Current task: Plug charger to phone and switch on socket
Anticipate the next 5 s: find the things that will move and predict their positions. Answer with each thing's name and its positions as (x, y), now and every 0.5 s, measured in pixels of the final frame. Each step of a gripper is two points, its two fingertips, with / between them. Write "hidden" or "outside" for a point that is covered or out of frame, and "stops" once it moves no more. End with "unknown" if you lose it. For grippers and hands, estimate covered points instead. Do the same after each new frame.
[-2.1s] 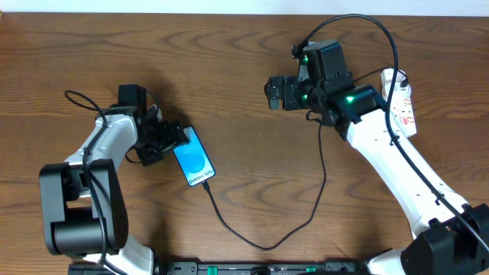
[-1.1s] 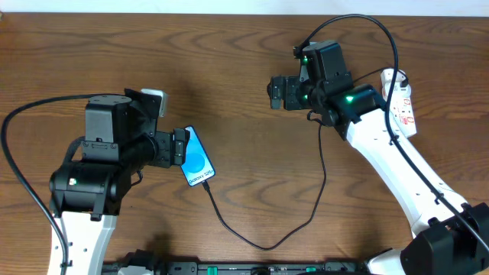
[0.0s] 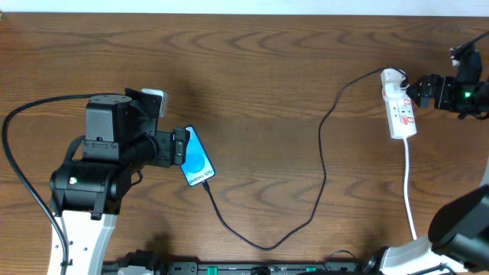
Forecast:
robot's right gripper: (409, 91)/(443, 96) (395, 101)/(423, 106) (394, 91)/(422, 94) (389, 91)/(417, 92) (383, 100)/(410, 102) (385, 95)/(413, 96) (382, 93)/(410, 94) (380, 96)/(407, 100) stops

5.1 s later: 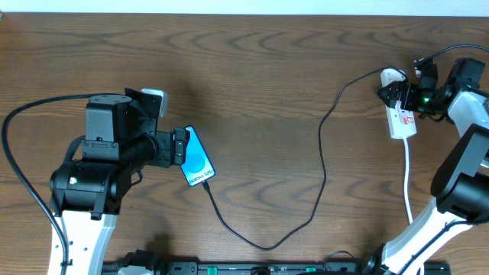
robot's right gripper: (379, 93)/(405, 98) (378, 94)/(404, 99) (377, 98)/(403, 101) (378, 97)/(404, 100) (369, 99)/(394, 104) (379, 102)/(406, 111) (409, 90)/(443, 100) (426, 83)/(467, 94) stops

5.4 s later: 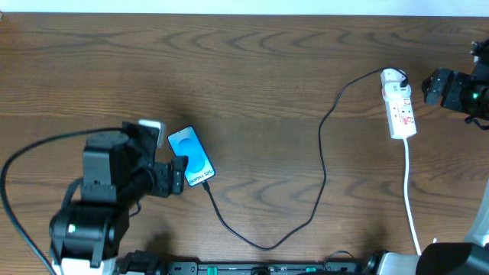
robot's left gripper: (149, 152)/(186, 159) (149, 152)/(186, 161) (149, 147)/(186, 159) (151, 152)/(187, 164) (143, 152)/(180, 161) (143, 152)/(180, 161) (139, 154)/(176, 159) stops

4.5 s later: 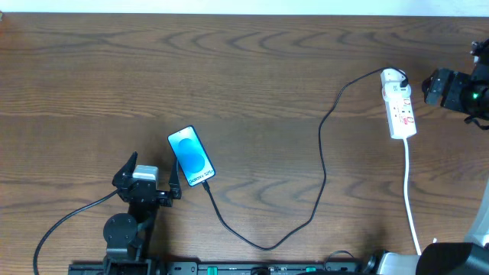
robot's right gripper: (426, 83)/(468, 95) (426, 83)/(468, 95) (426, 83)/(468, 95) (427, 84)/(470, 95) (433, 79)/(477, 89) (387, 94)/(430, 95) (365, 117)/(409, 112) (359, 143)/(403, 138) (352, 155)/(395, 150) (360, 156)/(402, 157) (360, 155)/(401, 157)

